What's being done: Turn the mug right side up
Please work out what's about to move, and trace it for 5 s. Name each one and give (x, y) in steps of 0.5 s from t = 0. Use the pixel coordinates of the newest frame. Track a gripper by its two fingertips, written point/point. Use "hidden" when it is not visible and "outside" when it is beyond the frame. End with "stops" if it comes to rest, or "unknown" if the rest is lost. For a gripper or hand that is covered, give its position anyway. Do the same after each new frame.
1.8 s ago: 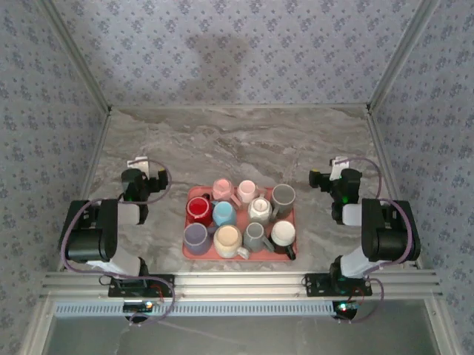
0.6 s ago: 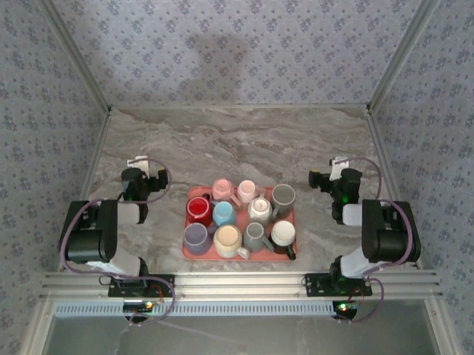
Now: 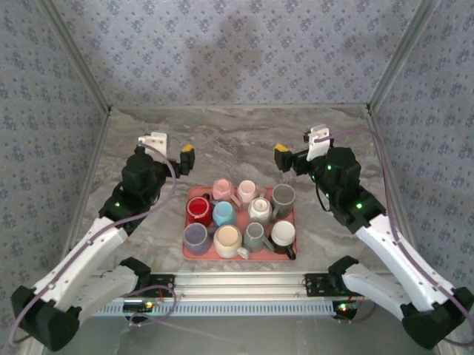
black mug with white base: (283, 238) (283, 238) (283, 238) (283, 238) (283, 238) (283, 238) (282, 239) (283, 235) (274, 215) (254, 179) (245, 160)
robot's left gripper: (157, 142)/(188, 146) (162, 181)/(190, 186) (177, 198)/(202, 208) (179, 197)/(203, 210) (176, 195)/(201, 208) (175, 195)/(201, 208) (174, 194)/(200, 207) (172, 194)/(198, 207) (174, 194)/(199, 206) (221, 203)/(231, 205) (231, 193)/(231, 194)
robot's right gripper: (279, 145)/(309, 135) (283, 175)/(309, 169) (275, 230)/(300, 215) (277, 239)/(302, 226) (272, 239)/(296, 226) (273, 241)/(294, 230) (275, 242)/(292, 232) (279, 240)/(297, 230) (282, 220)/(301, 212) (254, 177)/(268, 176) (250, 165)/(259, 166)

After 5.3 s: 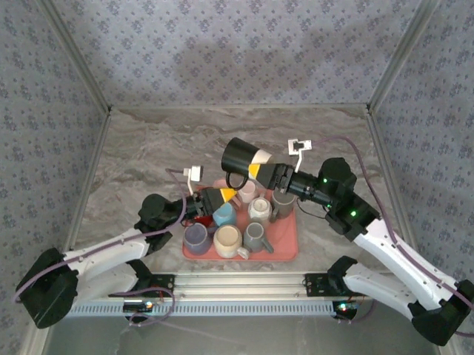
black mug with white base: (245, 159) (242, 167) (232, 168) (217, 164) (201, 160) (173, 158) (168, 159) (172, 158) (176, 156) stops
robot's left gripper: (236, 191)/(234, 191) (235, 190)/(232, 191) (237, 190)/(236, 190) (227, 196)/(227, 197) (197, 176)/(199, 177) (169, 174)/(172, 175) (166, 175)/(169, 175) (169, 174)/(172, 174) (173, 169)/(176, 169) (172, 165)/(180, 166) (168, 162)/(181, 162)
robot's right gripper: (251, 167)/(258, 167) (249, 175)/(255, 174) (247, 180)/(251, 178) (255, 187)/(262, 180) (268, 195)/(281, 184) (269, 199)/(284, 188) (264, 200)/(281, 190) (262, 201)/(279, 193) (261, 205)/(279, 198) (261, 204)/(280, 198) (264, 204)/(283, 198)

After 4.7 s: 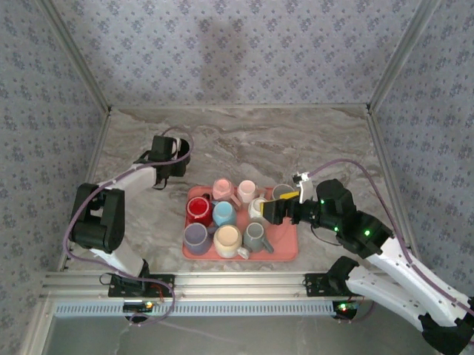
robot's left gripper: (172, 165)/(181, 165) (165, 158)/(178, 158) (183, 172)/(197, 175) (176, 189)/(190, 194) stops
robot's right gripper: (261, 205)/(280, 198) (266, 204)/(287, 196) (263, 219)/(285, 202) (254, 239)/(269, 218) (248, 241)/(263, 223) (248, 241)/(263, 224) (248, 241)/(262, 225) (248, 244)/(262, 228) (248, 248)/(262, 231) (252, 244)/(263, 230) (255, 235)/(268, 223)

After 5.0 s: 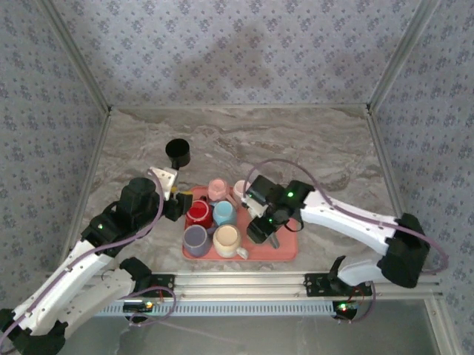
blue-grey mug: (261, 230) (262, 204) (261, 178) (259, 158) (256, 163) (253, 168) (250, 168) (227, 145) (211, 136) (208, 145) (203, 150)
robot's left gripper: (177, 188)/(191, 194) (193, 193)/(205, 198) (225, 193)/(230, 195) (240, 187)/(238, 187) (246, 185)/(243, 186) (248, 186)/(247, 186) (247, 188)/(247, 188) (221, 161)/(222, 162) (207, 153)/(210, 154) (205, 159)/(208, 159) (199, 161)/(202, 162)
robot's right gripper: (255, 235)/(268, 222) (261, 204)/(275, 200) (262, 162)/(271, 165) (265, 155)/(268, 158) (261, 161)/(263, 163) (257, 169)/(258, 169) (258, 176)/(265, 173) (275, 179)/(286, 174) (277, 181)/(292, 179) (277, 184)/(294, 182) (277, 185)/(295, 184)

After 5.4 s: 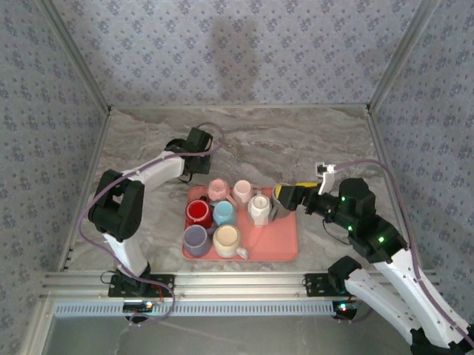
robot's left gripper: (198, 164)/(201, 164) (196, 164)/(201, 165) (194, 163)/(206, 165) (187, 147)/(202, 147) (178, 175)/(193, 181) (167, 178)/(183, 183) stops
robot's right gripper: (277, 187)/(296, 186) (277, 189)/(296, 187) (278, 189)/(297, 187) (276, 191)/(296, 188) (243, 224)/(263, 204) (224, 240)/(238, 214) (220, 247)/(235, 222) (220, 250)/(235, 226) (221, 250)/(236, 226) (221, 251)/(237, 227) (222, 253)/(237, 229)

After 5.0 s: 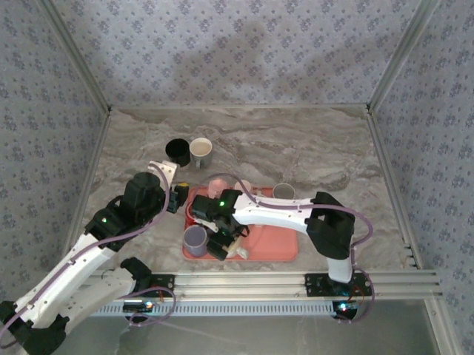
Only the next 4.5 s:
large cream mug: (228, 242) (230, 239) (236, 229) (255, 192) (257, 172) (253, 168) (250, 170) (250, 174) (251, 174) (250, 160)
robot's left gripper: (169, 179)/(185, 185) (169, 179)/(184, 185) (170, 180)/(185, 185) (198, 185)/(210, 189) (233, 189)/(235, 189) (241, 192)/(239, 194) (246, 192)/(244, 193) (246, 193)/(245, 194) (246, 195)/(246, 196) (241, 167)/(243, 168)
robot's right gripper: (222, 253)/(237, 229) (223, 251)/(236, 231) (228, 238)/(243, 219) (250, 196)/(267, 190) (256, 174)/(267, 174) (253, 170)/(258, 169) (249, 177)/(253, 174) (250, 179)/(254, 174) (259, 181)/(266, 175) (278, 184)/(290, 176)

